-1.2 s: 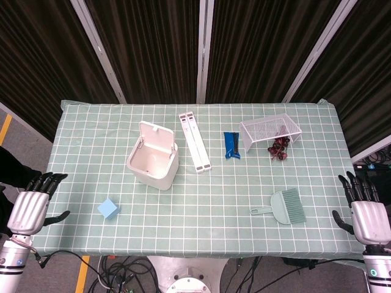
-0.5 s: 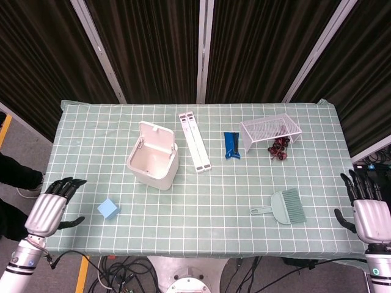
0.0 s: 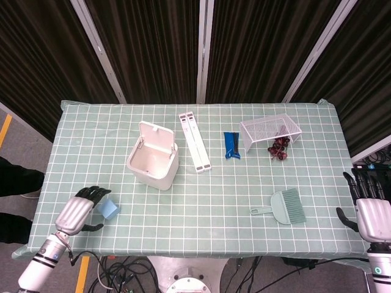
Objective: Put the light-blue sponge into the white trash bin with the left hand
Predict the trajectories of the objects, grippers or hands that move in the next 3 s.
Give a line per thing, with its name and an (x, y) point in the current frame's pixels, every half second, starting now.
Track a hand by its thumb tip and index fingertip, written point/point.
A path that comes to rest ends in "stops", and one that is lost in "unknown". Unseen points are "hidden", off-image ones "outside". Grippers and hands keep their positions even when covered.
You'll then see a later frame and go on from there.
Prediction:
light-blue sponge: (108, 209) (108, 209) (108, 211) (100, 197) (112, 168) (142, 156) (153, 158)
left robot hand: (103, 225)/(111, 191) (105, 225)/(113, 192) (109, 222)/(115, 200) (105, 206)/(107, 188) (117, 178)/(118, 157) (145, 166)/(149, 138) (151, 167)/(159, 127)

